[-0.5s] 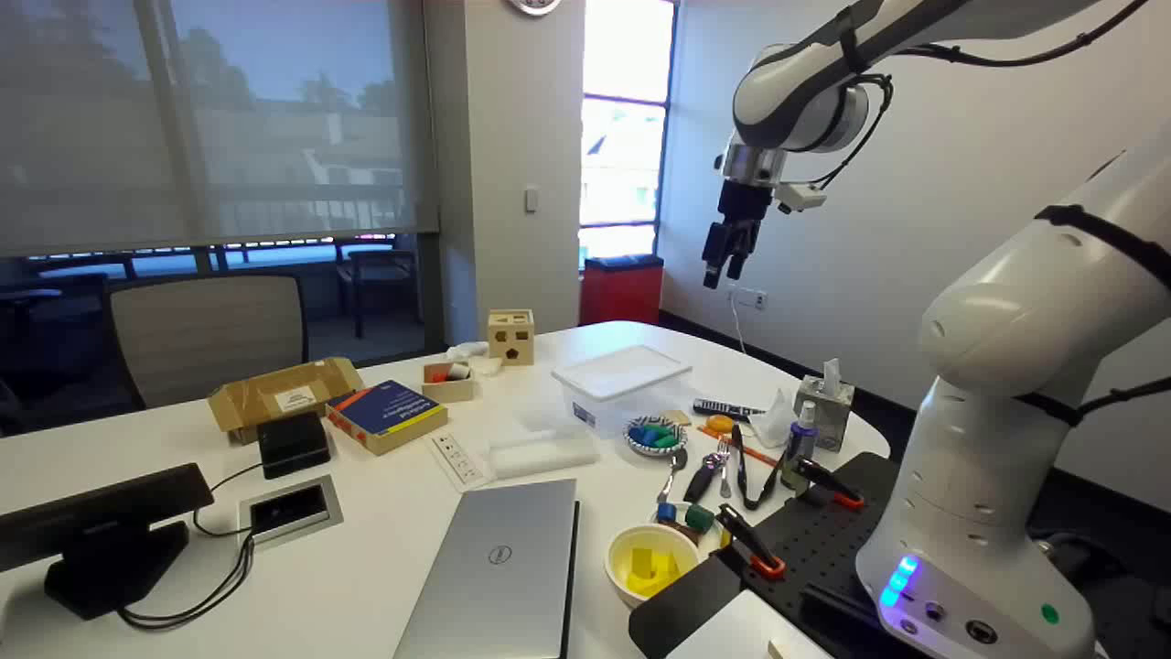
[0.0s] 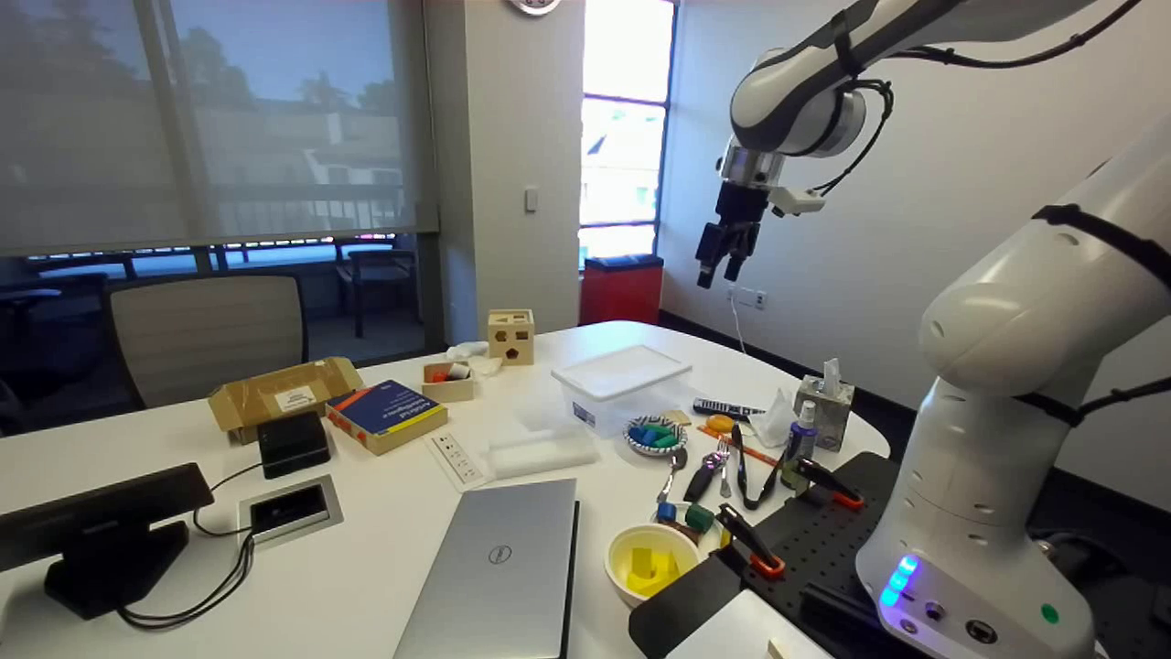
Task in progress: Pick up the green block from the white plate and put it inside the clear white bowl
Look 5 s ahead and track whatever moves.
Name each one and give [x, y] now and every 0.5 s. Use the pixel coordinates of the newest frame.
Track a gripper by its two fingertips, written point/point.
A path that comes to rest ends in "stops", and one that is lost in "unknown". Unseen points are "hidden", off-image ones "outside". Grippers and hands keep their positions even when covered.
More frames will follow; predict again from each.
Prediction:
green block: [699, 518] [699, 518] [699, 518] [699, 518] [699, 518] [699, 518] [699, 518] [698, 518] [693, 509] [685, 492] [677, 475]
gripper: [727, 280]/[703, 287] [705, 330]/[671, 330] [671, 393]/[631, 386] [683, 444]/[641, 427] [701, 488]/[659, 467] [710, 508]/[669, 488] [719, 513]/[678, 494] [718, 522]/[678, 503] [708, 521]/[688, 512] [707, 514]/[688, 505] [697, 489]/[677, 481]

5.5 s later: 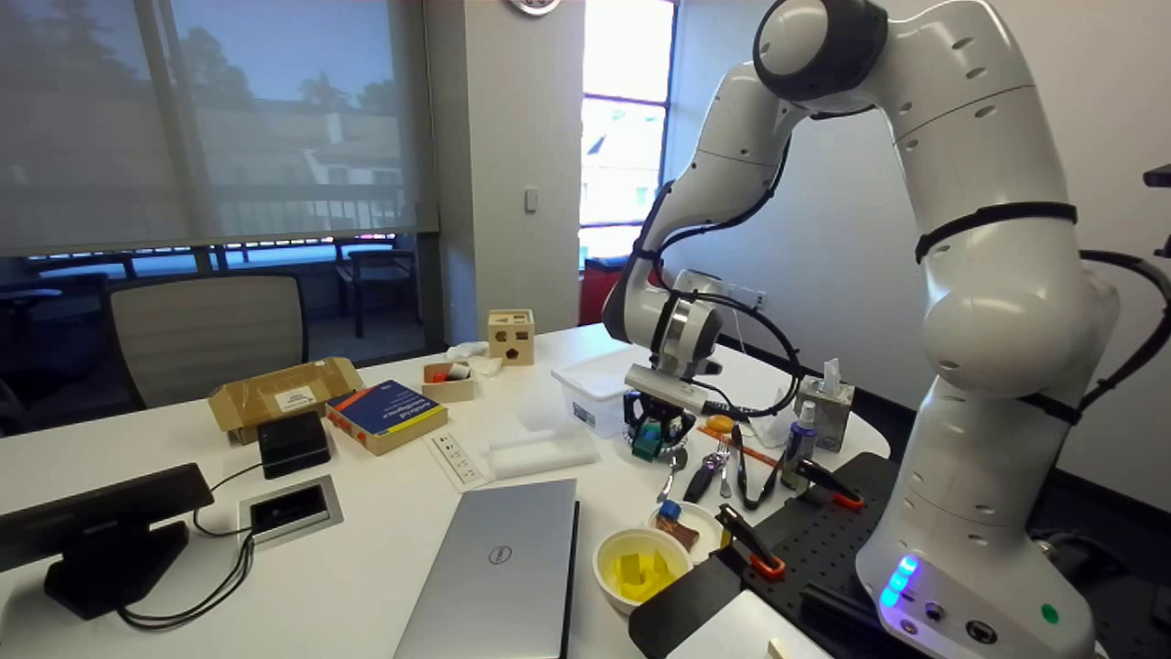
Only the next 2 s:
green block: [646, 445] [611, 465] [615, 500] [626, 531] [637, 562]
gripper: [658, 455]/[638, 446] [622, 471]/[601, 462] [627, 507]/[604, 497] [645, 523]/[621, 513] [655, 527]/[620, 513]

